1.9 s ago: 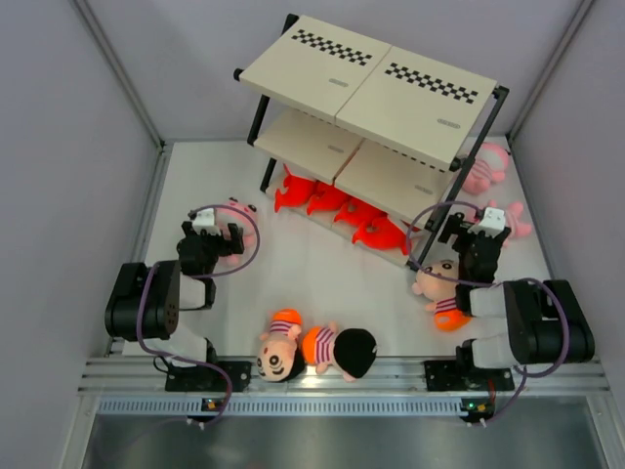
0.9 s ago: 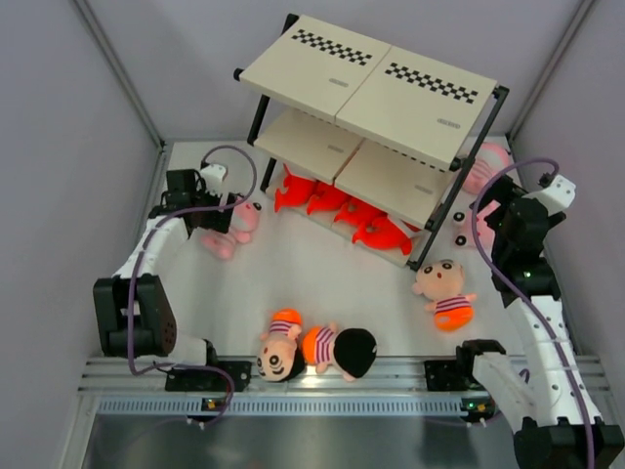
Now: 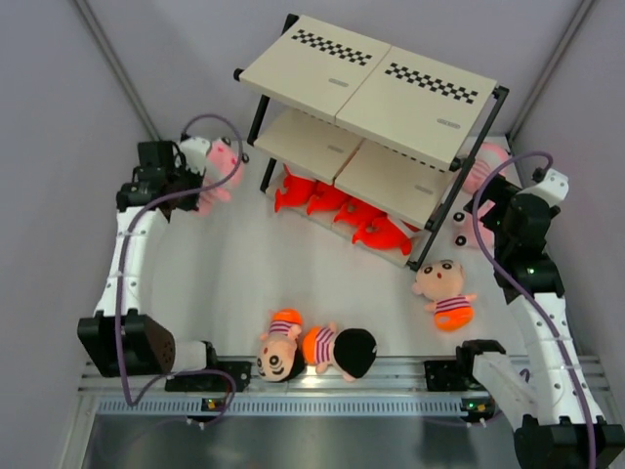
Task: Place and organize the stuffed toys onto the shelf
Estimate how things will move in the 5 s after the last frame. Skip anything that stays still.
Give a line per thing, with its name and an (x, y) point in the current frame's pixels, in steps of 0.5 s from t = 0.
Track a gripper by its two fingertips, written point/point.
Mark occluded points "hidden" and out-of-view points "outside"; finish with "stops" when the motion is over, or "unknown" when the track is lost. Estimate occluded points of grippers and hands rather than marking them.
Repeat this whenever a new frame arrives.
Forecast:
pink striped plush toy: (220, 174) (240, 155) (269, 141) (293, 132) (305, 134) (308, 135) (308, 135) (309, 134) (312, 128) (311, 130) (310, 133)
robot's left gripper: (197, 199)/(197, 199) (209, 164)/(209, 164) (256, 164)/(257, 164) (273, 151)/(273, 151) (274, 140)/(284, 143) (268, 137)/(292, 144) (243, 142)/(261, 151) (265, 187)/(275, 193) (280, 164)/(291, 169) (276, 169)/(295, 178) (254, 173)/(278, 190)
robot's right gripper: (478, 191)/(514, 211) (481, 191)/(516, 210) (479, 191)/(514, 210) (477, 191)/(512, 210) (474, 191)/(509, 210) (473, 191)/(508, 209) (477, 201)/(510, 222) (500, 212)/(523, 237) (519, 213)/(535, 233) (512, 206)/(535, 226) (506, 223)/(507, 223)

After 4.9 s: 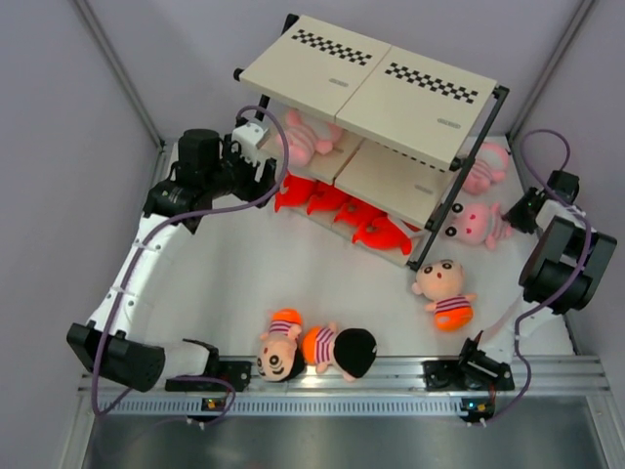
pink striped plush toy: (481, 224) (523, 189) (528, 155) (441, 185) (359, 222) (314, 246) (293, 240) (276, 224) (273, 221) (274, 221) (284, 219)
robot's left gripper: (255, 172)/(279, 188) (248, 195)/(271, 214) (246, 199)/(269, 221) (258, 204)/(279, 232) (264, 208)/(281, 237) (262, 207)/(277, 241) (273, 232)/(273, 232) (254, 207)/(254, 207) (249, 210)/(249, 210) (247, 208)/(247, 208) (224, 200)/(253, 221)
robot's right gripper: (504, 221)/(508, 224) (549, 197)/(549, 197) (583, 126)/(584, 126) (472, 146)/(473, 144) (333, 177)/(333, 176) (291, 229)/(291, 227) (283, 236)/(278, 218) (279, 232)/(298, 200) (254, 207)/(278, 190) (246, 202)/(257, 196) (266, 206)/(266, 205)

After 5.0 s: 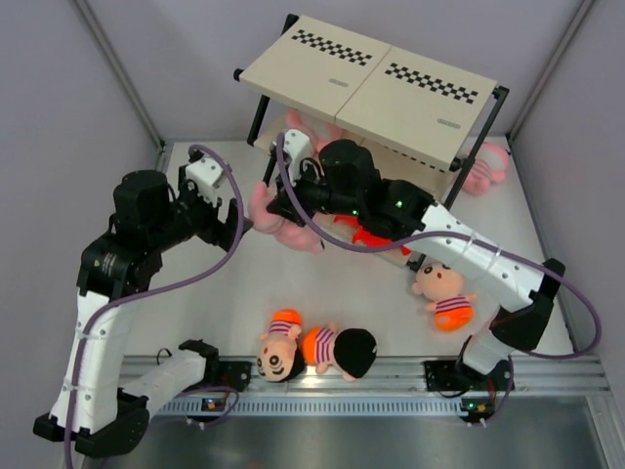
pink striped plush toy: (285, 219) (327, 162) (357, 155) stops
pink striped plush toy: (484, 167) (484, 167) (484, 167) (484, 167) (484, 167) (484, 167) (484, 167) (484, 167) (484, 166) (487, 163) (525, 152)
robot's left gripper: (222, 200)/(252, 222) (196, 208)/(231, 229) (196, 208)/(230, 229) (198, 208)/(232, 229) (199, 208)/(233, 229) (199, 209)/(232, 230) (198, 210)/(232, 230) (200, 222)/(232, 240) (196, 227)/(228, 243) (197, 227)/(229, 243) (202, 224)/(232, 240)
robot's right gripper: (269, 205)/(270, 205) (309, 182)/(309, 181) (347, 176)/(347, 175) (346, 177)/(344, 168) (354, 190)/(348, 157) (340, 154)/(364, 98) (545, 59)/(580, 71) (498, 155)/(514, 171) (472, 176)/(485, 190) (480, 182)/(480, 182) (517, 171)/(518, 171)

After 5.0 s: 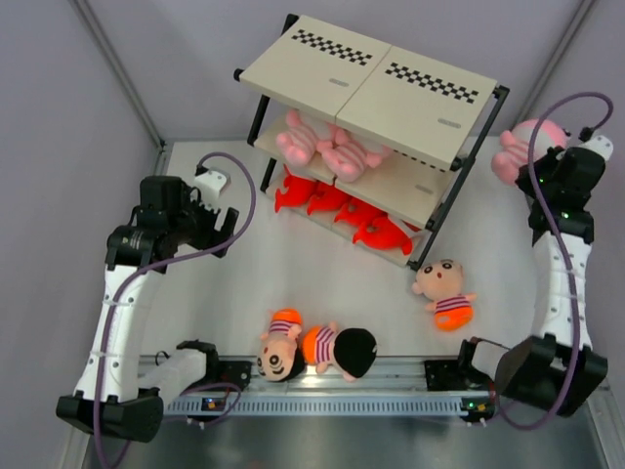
pink striped plush toy: (528, 150) (481, 205) (444, 230) (409, 224) (399, 207) (413, 197) (414, 180) (410, 176) stops
robot's left gripper: (202, 224)/(233, 239) (205, 225)/(235, 242) (204, 228)/(234, 246) (206, 228)/(235, 245) (207, 226)/(236, 243) (207, 226)/(237, 243) (204, 225)/(234, 242) (203, 224)/(233, 242) (216, 243)/(240, 263) (266, 280)/(271, 306) (290, 295)/(286, 322)
robot's right gripper: (525, 169)/(526, 170) (481, 225)/(482, 226) (446, 248)/(447, 248) (430, 241)/(431, 241) (423, 216)/(423, 216) (420, 213)/(421, 213) (417, 198)/(418, 198) (416, 189)/(433, 198) (416, 209)/(438, 210) (401, 228)/(420, 222) (398, 233)/(417, 225)

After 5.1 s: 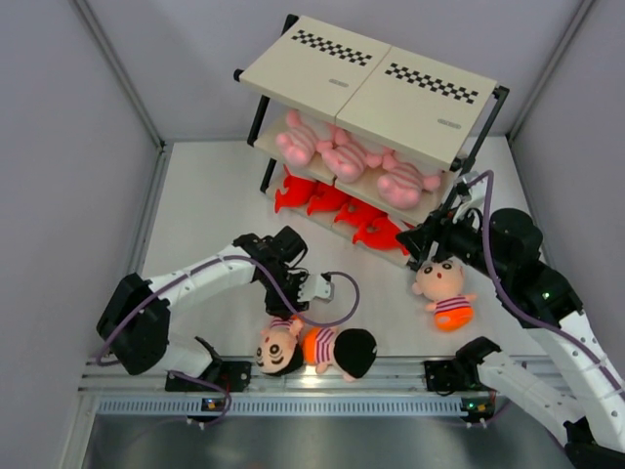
boy doll with orange shorts: (280, 342) (284, 304) (261, 240) (257, 226) (261, 235) (259, 244) (252, 235) (253, 226) (259, 156) (274, 62) (299, 42)
boy doll with orange shorts: (340, 351) (347, 340) stops
robot's left gripper: (289, 308)/(288, 319) (275, 278)/(275, 278) (222, 207)/(222, 207) (233, 209)/(233, 209) (218, 203)/(243, 239) (209, 209)/(215, 251) (222, 210)/(219, 250) (225, 221)/(225, 221) (230, 166)/(230, 166) (249, 89)/(249, 89) (299, 75)/(299, 75)
robot's right gripper: (398, 233)/(417, 226) (387, 236)/(402, 225) (295, 260)/(318, 233) (265, 242)/(279, 228) (283, 238)/(283, 237) (273, 247)/(274, 247) (264, 236)/(265, 236) (261, 239)/(262, 238) (298, 195)/(326, 178) (385, 159)/(423, 149) (381, 173)/(422, 164)

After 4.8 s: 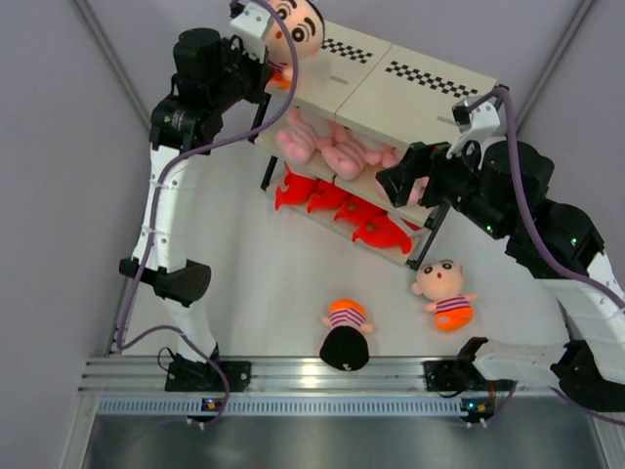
boy doll with orange shorts: (289, 39) (311, 45) (320, 50) (322, 52) (323, 55) (418, 71) (430, 83) (389, 78) (385, 78) (387, 78) (415, 90)
robot's left gripper: (271, 72)/(271, 72) (298, 75)/(298, 75) (299, 83)/(299, 83) (304, 89)/(304, 89) (292, 84)/(315, 102) (252, 84)/(289, 115) (261, 116)/(293, 145) (262, 120)/(294, 149) stops
robot's right gripper: (380, 172)/(420, 163) (380, 167)/(422, 156) (326, 73)/(365, 61) (332, 51)/(350, 50) (338, 47)/(339, 47) (444, 63)/(444, 63) (462, 92)/(463, 93) (469, 74)/(477, 85) (410, 85)/(436, 68) (355, 96)/(382, 75) (388, 84)/(389, 84)

